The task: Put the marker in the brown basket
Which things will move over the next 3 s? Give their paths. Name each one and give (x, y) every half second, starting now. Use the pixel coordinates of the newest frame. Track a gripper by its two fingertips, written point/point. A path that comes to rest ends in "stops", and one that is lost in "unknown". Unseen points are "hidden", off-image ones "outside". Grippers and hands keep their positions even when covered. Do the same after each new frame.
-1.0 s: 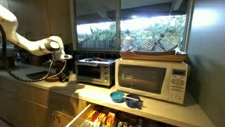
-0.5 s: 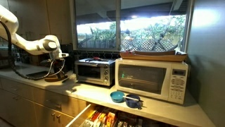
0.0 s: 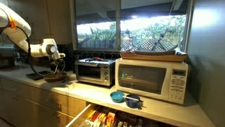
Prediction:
gripper: (64, 74)/(57, 74) (66, 75)/(59, 75) (68, 79)/(61, 78) (68, 80)/(62, 80) (67, 81)/(64, 81) (66, 76)/(65, 76) (61, 69)/(59, 70)

